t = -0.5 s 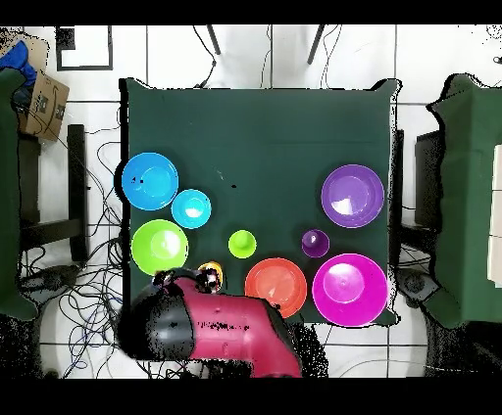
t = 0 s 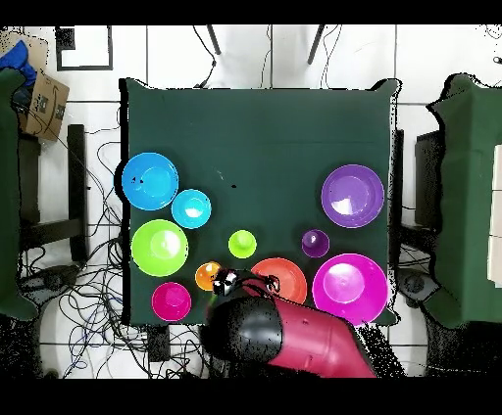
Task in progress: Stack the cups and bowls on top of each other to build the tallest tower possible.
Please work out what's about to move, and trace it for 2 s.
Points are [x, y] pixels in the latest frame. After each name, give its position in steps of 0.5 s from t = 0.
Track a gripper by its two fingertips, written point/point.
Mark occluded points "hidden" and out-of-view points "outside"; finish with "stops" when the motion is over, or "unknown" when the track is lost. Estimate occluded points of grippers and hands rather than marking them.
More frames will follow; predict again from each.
gripper: [238, 269]/[256, 273] [234, 294]/[252, 297] [207, 321]/[225, 321] [187, 348]/[203, 343] [193, 346]/[207, 341]

